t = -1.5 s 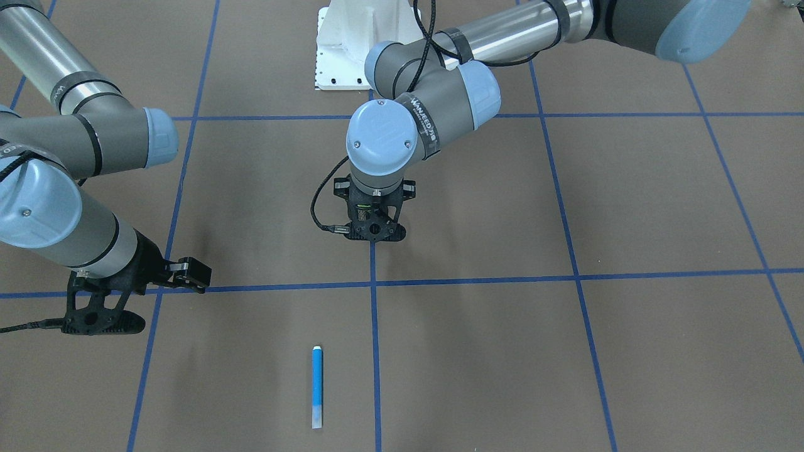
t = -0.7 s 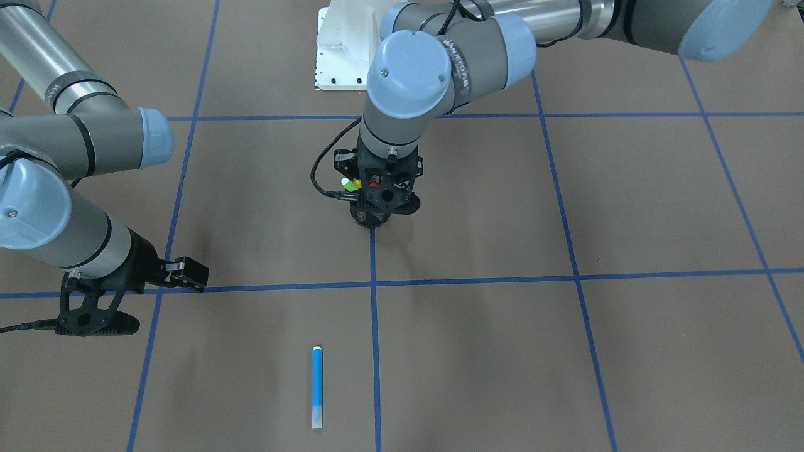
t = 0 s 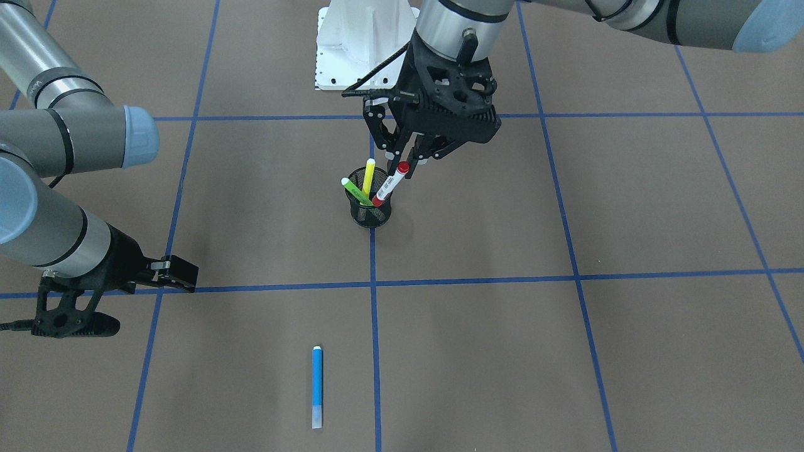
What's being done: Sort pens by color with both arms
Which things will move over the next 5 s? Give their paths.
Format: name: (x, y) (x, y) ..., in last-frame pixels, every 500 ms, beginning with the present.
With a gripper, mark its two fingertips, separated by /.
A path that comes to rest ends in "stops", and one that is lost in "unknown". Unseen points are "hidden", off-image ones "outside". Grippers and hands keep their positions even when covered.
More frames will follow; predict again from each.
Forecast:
red and white marker: (391, 185) (398, 263) (405, 341) (398, 363) (387, 367) (375, 371) (377, 375) (367, 372) (356, 368) (344, 364) (350, 364)
robot's left gripper: (405, 174)/(392, 172) (421, 237)/(406, 234) (418, 318)/(405, 318) (428, 347)/(416, 349) (392, 343)/(381, 345) (379, 345)/(368, 347) (383, 352)/(373, 354) (371, 351)/(360, 353) (369, 343)/(331, 348) (362, 333)/(302, 335) (449, 343)/(389, 347)
robot's right gripper: (192, 287)/(137, 289) (188, 287)/(131, 290) (181, 290)/(123, 293) (179, 292)/(121, 295) (178, 293)/(120, 296) (177, 293)/(120, 295) (177, 292)/(120, 295) (179, 292)/(121, 295) (184, 291)/(127, 294) (195, 280)/(138, 285) (216, 264)/(159, 271)

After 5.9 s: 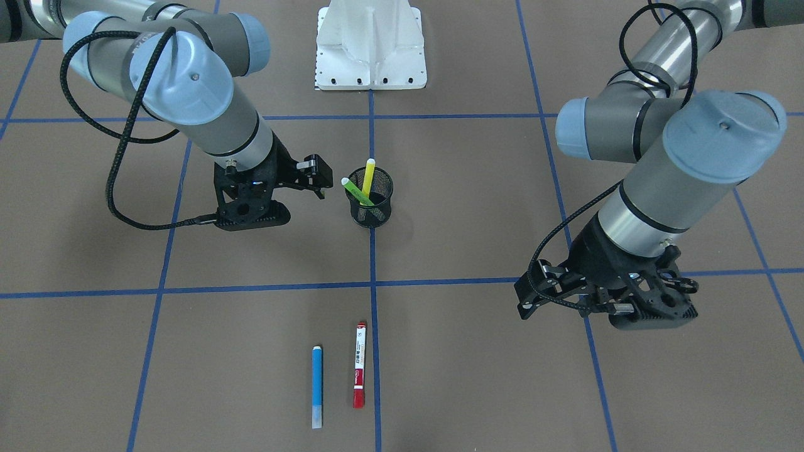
robot's right gripper: (320, 193)/(269, 200) (353, 183)/(307, 185) (356, 182)/(312, 183) (358, 180)/(318, 180) (356, 179)/(328, 179) (354, 179)/(336, 179) (355, 184)/(340, 184) (356, 183)/(342, 183) (354, 184)/(345, 184) (357, 173)/(347, 174) (362, 184)/(351, 187)

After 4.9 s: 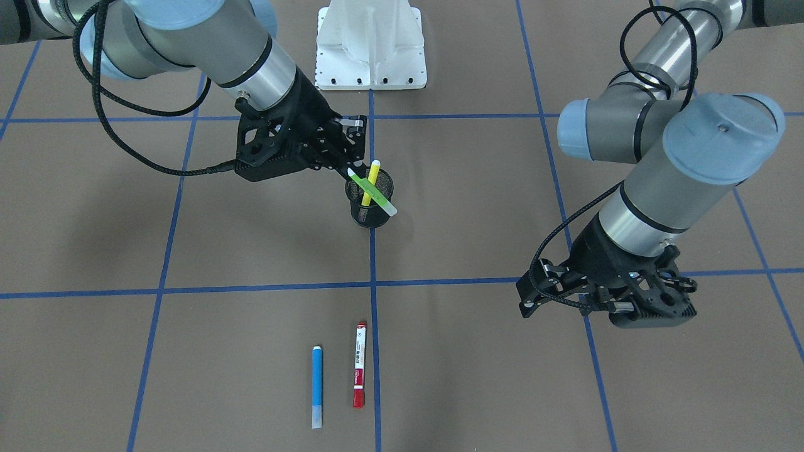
green highlighter pen: (372, 192) (370, 267) (367, 342) (371, 374) (377, 390) (389, 384) (394, 380) stops
robot's left gripper: (579, 311)/(525, 312) (594, 314)/(540, 315) (639, 321)/(585, 322) (652, 320)/(601, 322) (657, 326)/(608, 329) (659, 331)/(611, 334) (659, 331)/(610, 334) (648, 333)/(599, 334) (595, 295)/(544, 294) (484, 238)/(429, 236) (406, 190)/(353, 190)
robot's right gripper: (362, 176)/(352, 178) (355, 254)/(342, 256) (373, 326)/(360, 326) (387, 351)/(375, 351) (385, 360)/(374, 360) (398, 354)/(387, 354) (422, 344)/(391, 346) (428, 342)/(370, 352) (341, 365)/(279, 376) (232, 380)/(172, 380) (191, 373)/(137, 367)

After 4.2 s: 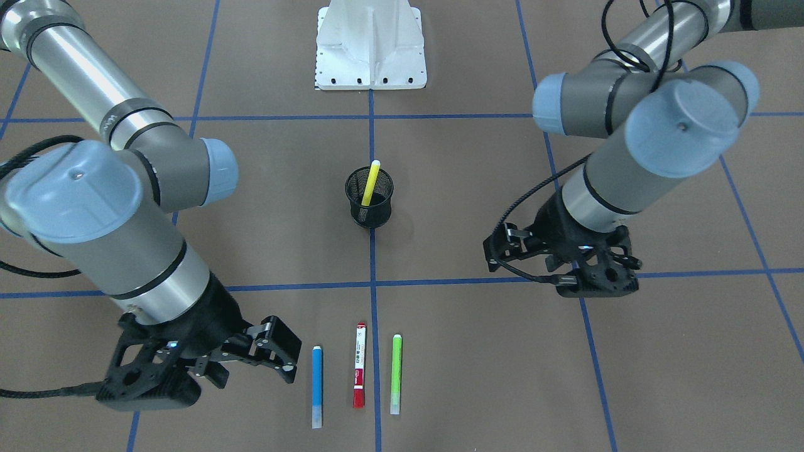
robot's left gripper: (547, 268)/(494, 267) (448, 215)/(393, 213) (395, 181)/(344, 181) (395, 174)/(349, 173) (392, 174)/(358, 172) (393, 170)/(363, 168) stops
robot's right gripper: (294, 375)/(232, 381) (203, 378)/(147, 374) (189, 372)/(135, 365) stops

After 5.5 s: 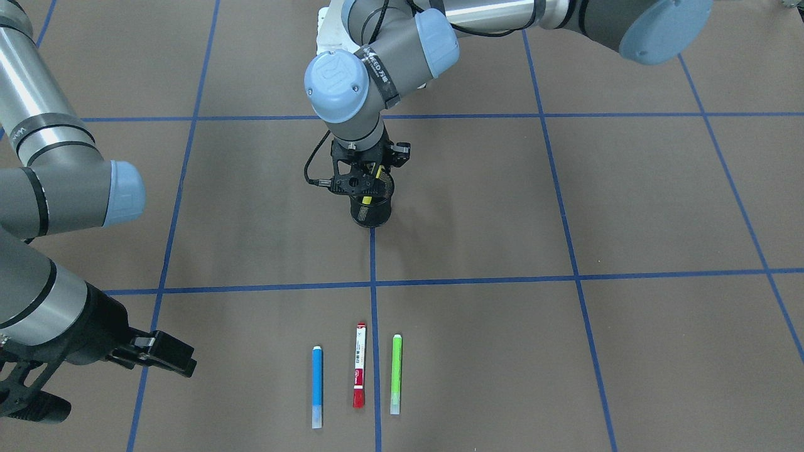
yellow highlighter pen: (371, 190) (378, 190) (381, 186) (385, 173) (393, 148) (405, 187) (416, 247) (424, 308) (433, 369) (429, 376) (427, 375)
robot's left gripper: (389, 168)/(370, 167) (385, 169)/(374, 168) (383, 166)/(374, 166) (396, 139)/(387, 139) (404, 110)/(394, 109) (410, 140)/(400, 138) (431, 236)/(420, 236) (427, 323)/(417, 323) (438, 346)/(428, 347) (434, 344)/(423, 345) (446, 337)/(404, 340)

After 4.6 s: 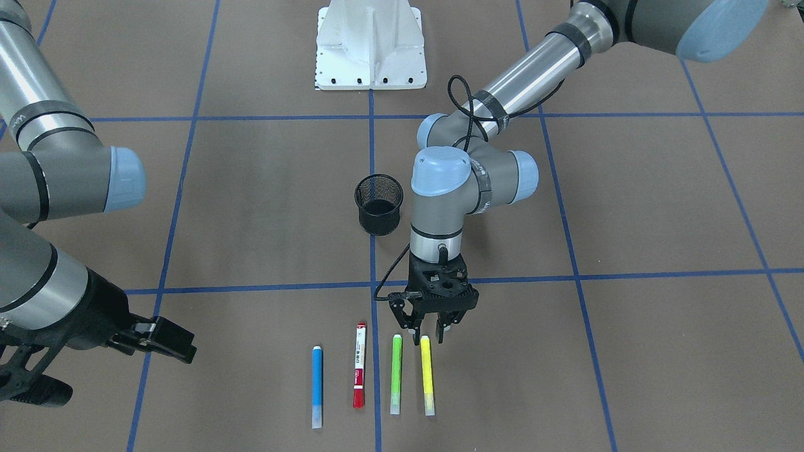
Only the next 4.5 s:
robot's left gripper: (434, 342)/(420, 343) (454, 340)/(405, 341) (570, 354)/(515, 347) (729, 302)/(667, 285) outside/(752, 225) outside/(781, 221) outside outside outside outside
robot's right gripper: (192, 356)/(138, 350) (189, 355)/(131, 356) (149, 341)/(89, 342) (55, 304)/outside outside outside outside outside outside outside

